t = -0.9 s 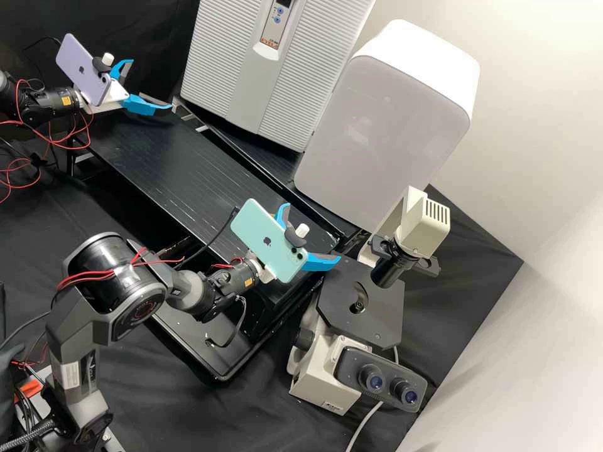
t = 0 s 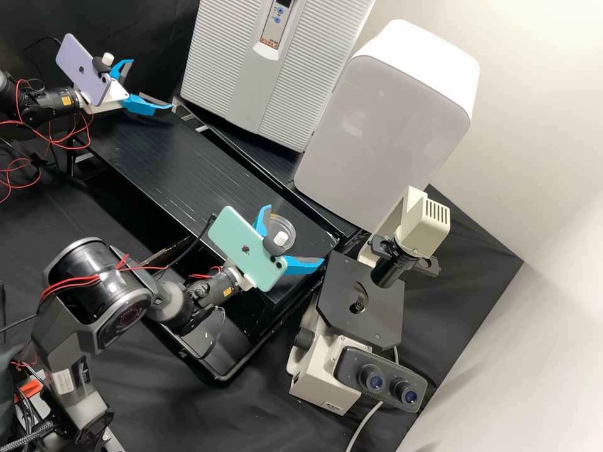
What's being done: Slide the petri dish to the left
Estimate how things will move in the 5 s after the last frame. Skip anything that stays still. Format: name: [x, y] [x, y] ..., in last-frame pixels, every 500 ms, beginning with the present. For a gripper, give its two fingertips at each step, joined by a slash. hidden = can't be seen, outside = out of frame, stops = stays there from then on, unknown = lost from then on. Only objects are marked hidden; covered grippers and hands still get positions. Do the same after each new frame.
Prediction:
clear petri dish: [274, 233] [274, 233] [274, 233] [274, 232] [274, 231] [259, 219] [231, 191] [202, 169] [184, 160] [175, 153] [164, 141]
robot's right gripper: [322, 266]/[272, 210] [308, 263]/[257, 211] [300, 256]/[247, 210] [297, 249]/[255, 212] [297, 249]/[255, 212] [289, 240]/[246, 204] [255, 204]/[208, 171] [229, 165]/[178, 140] [210, 161]/[159, 138] [201, 151]/[149, 130] [190, 137]/[136, 121]

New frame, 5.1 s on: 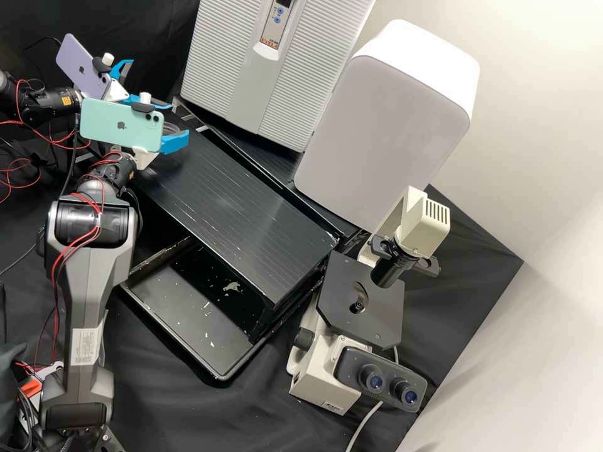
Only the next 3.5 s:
robot's right gripper: [188, 133]/[133, 118] [180, 126]/[123, 115] [175, 134]/[120, 122] [184, 141]/[115, 125] [188, 143]/[120, 126] [192, 146]/[124, 131] [192, 145]/[119, 132] [192, 160]/[117, 143]

